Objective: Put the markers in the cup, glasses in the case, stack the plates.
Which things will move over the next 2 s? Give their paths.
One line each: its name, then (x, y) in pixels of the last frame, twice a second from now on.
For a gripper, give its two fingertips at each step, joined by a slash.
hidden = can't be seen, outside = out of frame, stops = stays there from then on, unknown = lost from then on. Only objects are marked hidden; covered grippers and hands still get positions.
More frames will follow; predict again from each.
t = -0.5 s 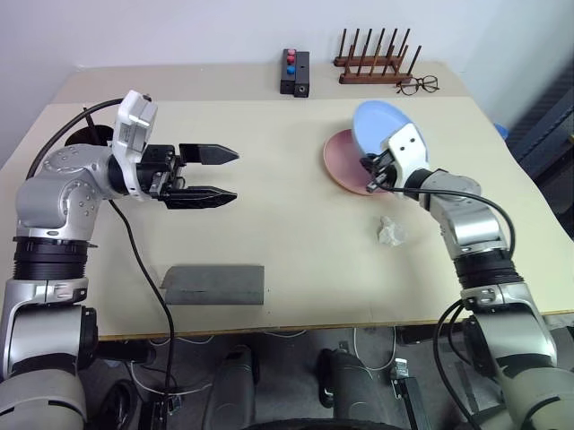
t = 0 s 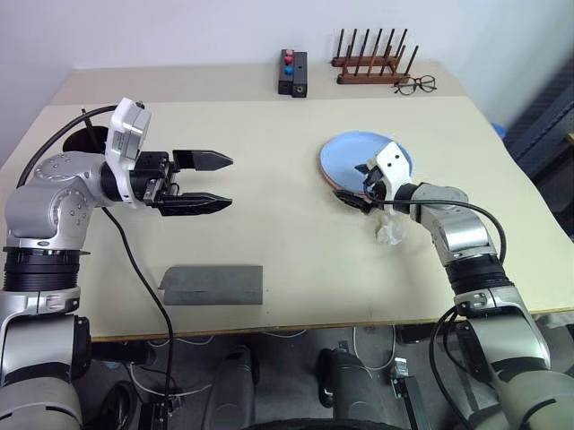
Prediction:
crumpled white tissue: (391, 231) (391, 231) (398, 206) (396, 114) (364, 158)
left gripper: (233, 161)/(232, 202) (237, 176)/(232, 217) (233, 167)/(230, 210) (231, 160)/(232, 202) (211, 147)/(218, 188)
right gripper: (354, 167)/(333, 192) (399, 203)/(375, 226) (396, 203)/(385, 213) (401, 108)/(389, 118) (404, 97)/(376, 120)

